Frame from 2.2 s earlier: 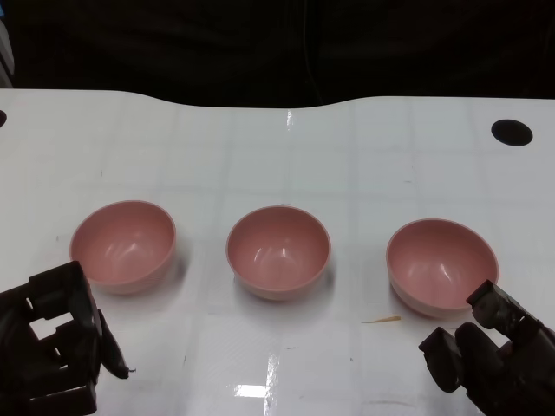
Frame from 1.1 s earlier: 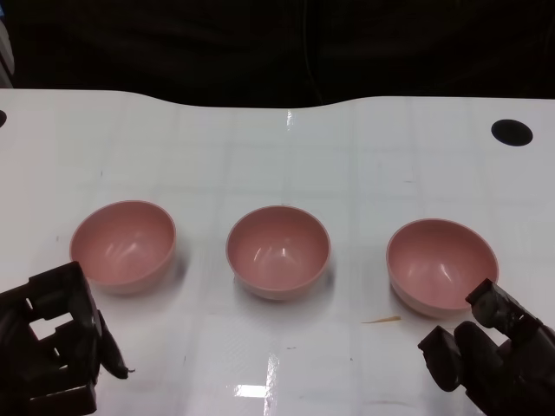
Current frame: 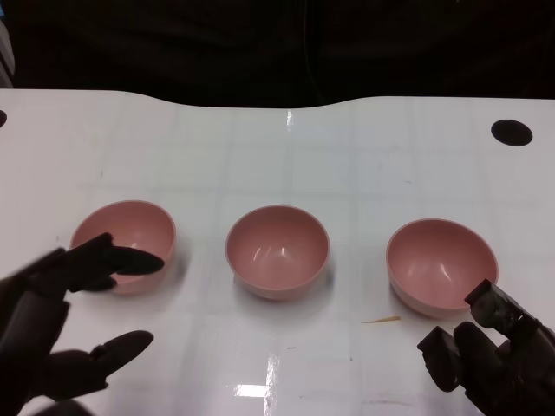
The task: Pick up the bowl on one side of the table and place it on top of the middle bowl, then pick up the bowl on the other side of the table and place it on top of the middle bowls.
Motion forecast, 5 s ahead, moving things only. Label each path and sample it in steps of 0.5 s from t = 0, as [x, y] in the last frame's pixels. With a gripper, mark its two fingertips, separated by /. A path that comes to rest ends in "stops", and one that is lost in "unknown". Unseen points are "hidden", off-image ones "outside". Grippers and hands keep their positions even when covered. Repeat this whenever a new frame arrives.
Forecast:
pink bowl: [123, 247] [123, 247] [123, 247] [123, 247] [123, 247] [123, 247] [123, 247] [123, 247] [121, 246] [120, 239] [118, 234]
left gripper: [152, 335]/[163, 263] [144, 335]/[166, 247] [140, 329]/[167, 234] [140, 316]/[166, 228] [135, 322]/[162, 244] [134, 315]/[157, 246] [136, 314]/[155, 253] [137, 311]/[156, 257] [138, 307]/[159, 260] [129, 295]/[148, 259] [124, 286]/[140, 257]
right gripper: [450, 389]/[483, 324] [447, 391]/[480, 326] [443, 393]/[477, 327] [440, 393]/[473, 328] [440, 393]/[473, 328] [440, 395]/[473, 328] [440, 396]/[473, 328] [440, 396]/[473, 328] [440, 397]/[473, 328] [437, 399]/[469, 329] [437, 400]/[467, 331]

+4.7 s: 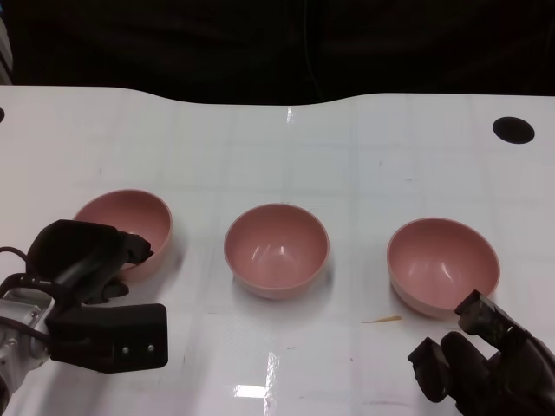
pink bowl: [120, 236] [117, 232] [144, 203] [171, 174] [206, 153] [242, 160] [273, 181] [275, 185] [277, 188] [277, 199] [280, 223]
left gripper: [127, 289]/[146, 258] [122, 284]/[137, 257] [140, 258]/[159, 234] [158, 232]/[182, 211] [184, 214]/[211, 197] [218, 222]/[245, 204] [246, 241]/[273, 220] [248, 245]/[275, 225] [251, 248]/[277, 230] [251, 258]/[277, 241] [250, 276]/[281, 260]
right gripper: [437, 400]/[468, 330] [436, 400]/[467, 331] [435, 400]/[465, 331] [434, 401]/[464, 332] [433, 401]/[463, 332] [432, 402]/[462, 332] [430, 402]/[460, 332] [429, 403]/[459, 333] stops

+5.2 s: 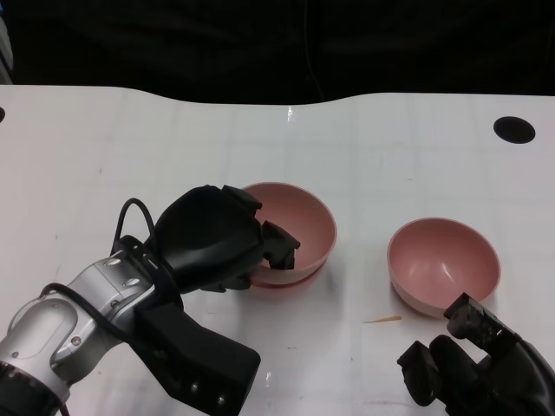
pink bowl: [283, 233] [277, 240] [272, 231] [273, 243] stops
left gripper: [251, 283]/[284, 268] [247, 289]/[281, 278] [244, 285]/[277, 276] [257, 319]/[294, 249] [259, 322]/[296, 242] [254, 330]/[289, 244] [253, 330]/[288, 239] [256, 323]/[291, 226] [243, 308]/[265, 216] [231, 293]/[238, 207] [202, 306]/[192, 226]

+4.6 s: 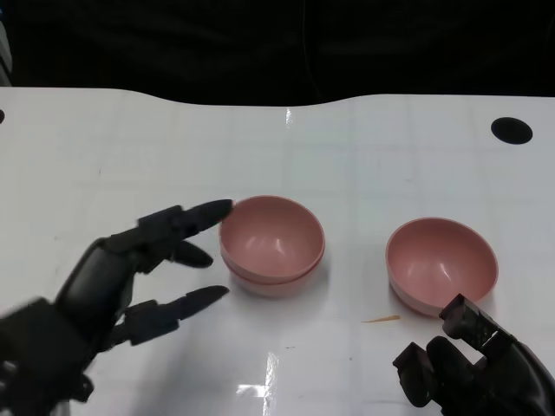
pink bowl: [442, 268] [442, 268] [442, 268] [442, 268] [442, 268] [442, 268] [442, 268] [442, 268] [443, 267] [447, 258] [446, 249]
left gripper: [228, 289]/[232, 205] [195, 310]/[182, 232] [177, 334]/[154, 262] [168, 356]/[136, 302] [161, 367]/[125, 324] [161, 366]/[125, 322] [160, 361]/[125, 315] [159, 355]/[124, 307] [158, 351]/[124, 301] [159, 349]/[125, 299] [160, 348]/[126, 296]
right gripper: [419, 405]/[450, 334] [427, 402]/[458, 332] [431, 400]/[462, 331] [434, 390]/[466, 325] [435, 325]/[450, 286] [431, 317]/[435, 249] [420, 342]/[419, 243] [408, 342]/[401, 250] [404, 330]/[397, 247] [405, 321]/[401, 244] [405, 318]/[404, 253]

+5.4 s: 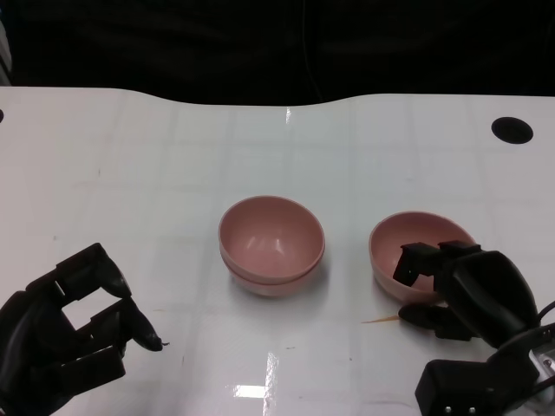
pink bowl: [425, 258] [389, 218] [360, 163] [297, 179] [282, 205] [281, 212] [283, 219] [281, 223] [278, 227] stops
left gripper: [161, 348]/[129, 296] [165, 348]/[134, 296] [163, 346]/[134, 295] [171, 348]/[141, 297] [173, 352]/[146, 300] stops
right gripper: [400, 313]/[401, 282] [382, 279]/[378, 248] [358, 229]/[354, 197] [307, 246]/[298, 216] [297, 265]/[284, 235] [292, 270]/[280, 241] [290, 276]/[280, 247] [287, 280]/[276, 252] [282, 285]/[264, 246] [280, 290]/[243, 224] [279, 285]/[236, 206]

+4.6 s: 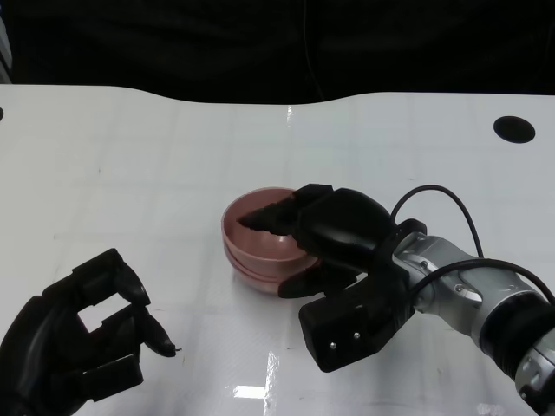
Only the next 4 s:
left gripper: [174, 354]/[148, 303] [174, 351]/[148, 301] [173, 348]/[147, 298] [171, 346]/[145, 296] [171, 346]/[145, 296] [167, 344]/[141, 293] [164, 341]/[137, 291] [160, 339]/[133, 288] [157, 336]/[130, 285]
right gripper: [279, 291]/[238, 220] [279, 284]/[235, 202] [279, 276]/[231, 184] [309, 287]/[270, 172] [342, 261]/[313, 213] [387, 315]/[377, 262] [406, 337]/[408, 275] [418, 344]/[431, 280] [430, 350]/[454, 285]

